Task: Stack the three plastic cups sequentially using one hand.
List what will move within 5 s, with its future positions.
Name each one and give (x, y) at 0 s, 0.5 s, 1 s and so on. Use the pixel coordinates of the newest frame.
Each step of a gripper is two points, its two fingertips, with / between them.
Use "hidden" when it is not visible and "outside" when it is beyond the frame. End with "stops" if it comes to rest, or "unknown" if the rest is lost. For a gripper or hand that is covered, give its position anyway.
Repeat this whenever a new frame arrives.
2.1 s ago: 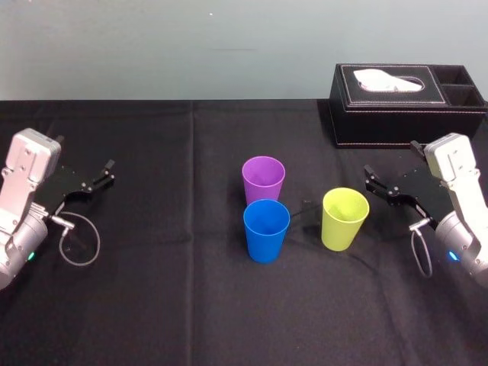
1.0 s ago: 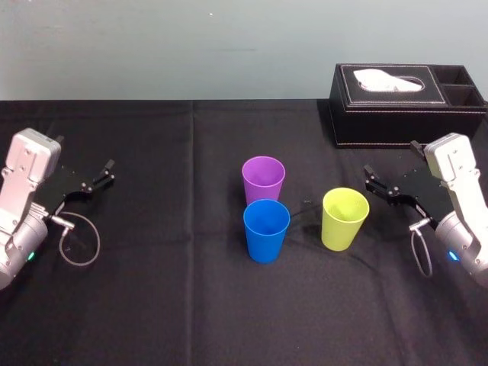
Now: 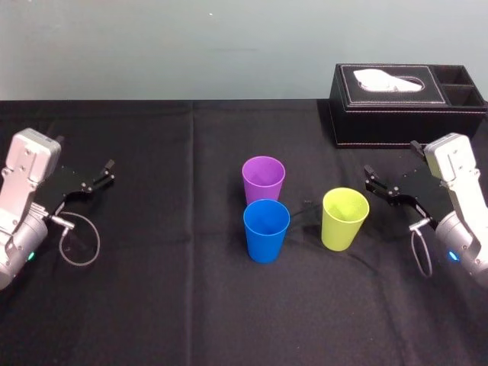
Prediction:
robot's right gripper: (367, 167)/(409, 146) (367, 167)/(409, 146) (367, 167)/(409, 146) (373, 158)/(417, 139) (381, 183)/(425, 164) (374, 238)/(415, 215) (341, 246)/(380, 222) (332, 233)/(372, 213) (323, 226)/(363, 207) (319, 215)/(358, 197) (316, 212)/(356, 196)

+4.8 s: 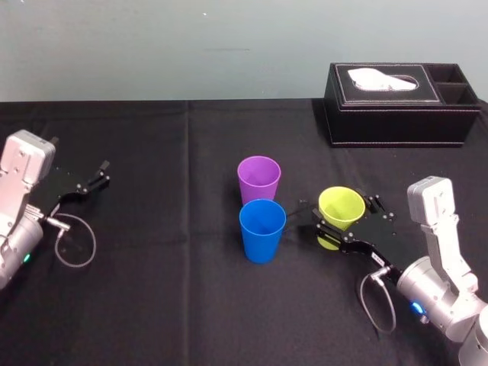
lime green plastic cup: (340, 217) (342, 217) (345, 217) (345, 206) (329, 150) (300, 145) (270, 140) (264, 146) (263, 154) (262, 162) (263, 164)
robot's right gripper: (317, 212)/(357, 195) (316, 212)/(355, 196) (320, 210)/(351, 196) (321, 197)/(350, 185) (303, 141)/(332, 128) (260, 122)/(288, 106) (241, 132)/(268, 116) (240, 138)/(266, 122) (239, 151)/(265, 135) (240, 159)/(265, 143) (239, 160)/(267, 142)

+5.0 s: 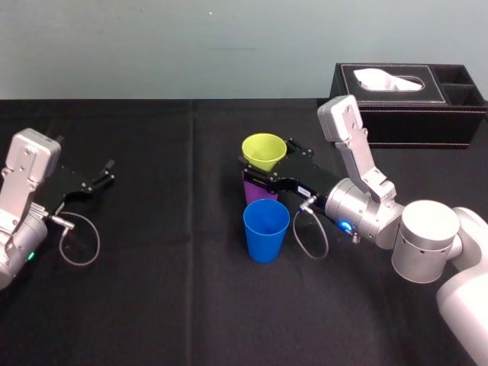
lime green plastic cup: (263, 164) (263, 180) stops
robot's right gripper: (239, 160)/(267, 142) (237, 161)/(271, 139) (254, 150)/(291, 127) (298, 184)/(334, 161) (305, 239)/(336, 211) (281, 252)/(310, 220) (265, 248)/(293, 216) (251, 242)/(280, 211) (240, 240)/(270, 209) (238, 239)/(268, 207) (242, 234)/(265, 210)

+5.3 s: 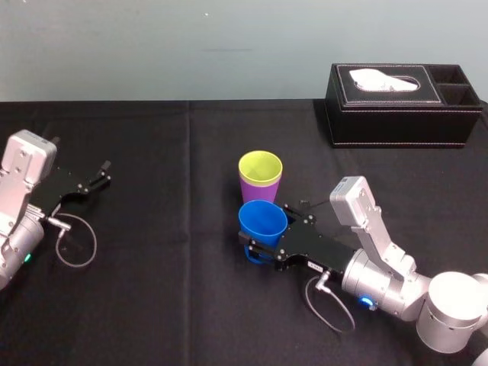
blue plastic cup: (262, 230) (269, 201) (272, 161) (271, 137) (266, 141) (265, 145) (264, 155) (264, 175) stops
robot's right gripper: (242, 234)/(264, 210) (248, 204)/(271, 180) (249, 150)/(274, 129) (246, 136)/(271, 116) (243, 141)/(267, 122) (242, 146)/(266, 126) (239, 149)/(271, 123) (243, 149)/(276, 123) (281, 148)/(319, 124) (332, 156)/(378, 139) (344, 162)/(392, 147)

